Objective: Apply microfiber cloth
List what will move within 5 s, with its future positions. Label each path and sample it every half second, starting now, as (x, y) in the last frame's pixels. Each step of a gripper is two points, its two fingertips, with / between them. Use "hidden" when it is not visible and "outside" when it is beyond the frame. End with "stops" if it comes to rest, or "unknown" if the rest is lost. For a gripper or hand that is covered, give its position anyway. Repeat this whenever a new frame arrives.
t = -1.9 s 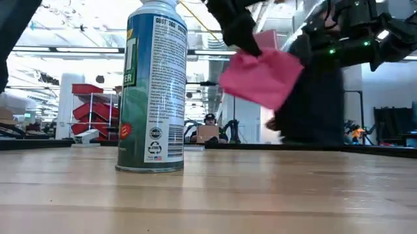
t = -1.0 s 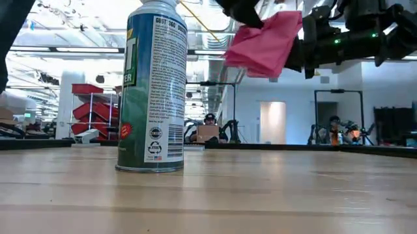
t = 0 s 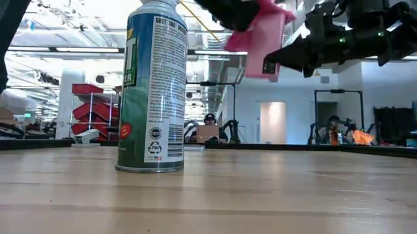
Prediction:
pink microfiber cloth: (258, 26) (263, 21) (272, 31) (269, 29) (267, 26) (262, 27) (249, 32) (200, 28) (164, 54) (128, 79) (116, 90)
pink smartphone: (266, 46) (268, 47) (268, 42) (268, 39) (267, 37) (267, 37) (270, 42) (276, 43) (279, 46) (282, 48) (283, 49)
left gripper: (259, 8)/(255, 14) (260, 3)/(257, 6) (267, 17)/(263, 19) (262, 13)/(259, 16) (258, 9)/(255, 12) (251, 7)/(248, 12) (237, 17)/(234, 19) (188, 10)/(184, 13) (156, 32)/(152, 36) (124, 54)/(120, 60) (110, 67)/(106, 75)
right gripper: (265, 58)/(269, 58) (265, 60)/(270, 60) (265, 55)/(270, 55) (265, 52)/(269, 52) (265, 48)/(269, 49) (265, 47)/(269, 48) (266, 55)/(271, 55) (272, 56)/(276, 56) (276, 59)/(280, 59) (280, 62)/(285, 61) (281, 63)/(285, 62)

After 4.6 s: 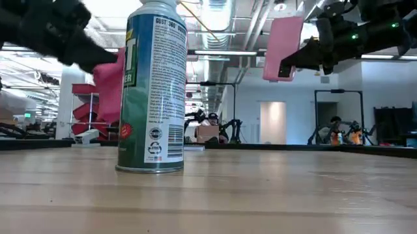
pink microfiber cloth: (121, 84) (115, 92) (112, 106) (98, 140) stops
pink smartphone: (283, 49) (283, 49) (283, 50) (283, 51) (287, 54) (305, 47) (323, 40) (318, 73) (315, 100) (304, 126) (290, 143)
left gripper: (118, 58)/(114, 64) (108, 70)/(104, 77) (113, 63)/(103, 78) (111, 50)/(117, 64) (112, 70)/(106, 72) (113, 70)/(108, 72) (114, 70)/(109, 72) (115, 66)/(110, 68) (116, 61)/(112, 63) stops
right gripper: (281, 62)/(285, 62) (281, 63)/(285, 62) (281, 63)/(285, 63) (281, 65)/(286, 64) (285, 68)/(290, 67) (302, 61)/(306, 60) (318, 54)/(323, 54) (317, 81)/(322, 81) (315, 104)/(320, 106) (305, 128)/(311, 131) (291, 128)/(304, 143)

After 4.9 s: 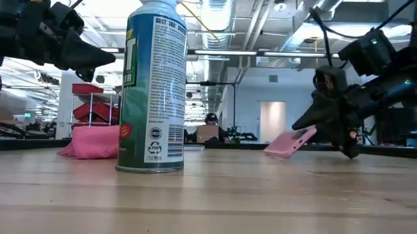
pink smartphone: (291, 142) (285, 148) (277, 155) stops
left gripper: (116, 58)/(111, 61) (116, 58)/(111, 60) (116, 55)/(111, 58) (110, 45)/(106, 48) (106, 38)/(102, 41) (106, 47)/(102, 50) (107, 53)/(103, 55) (109, 62)/(105, 65) stops
right gripper: (292, 127)/(304, 142) (287, 130)/(302, 146) (287, 133)/(294, 146) (289, 100)/(294, 107) (295, 74)/(297, 75) (312, 72)/(314, 74) (319, 80)/(322, 82) (325, 61)/(327, 63) (330, 56)/(332, 58) (326, 59)/(328, 61) (325, 60)/(328, 62)

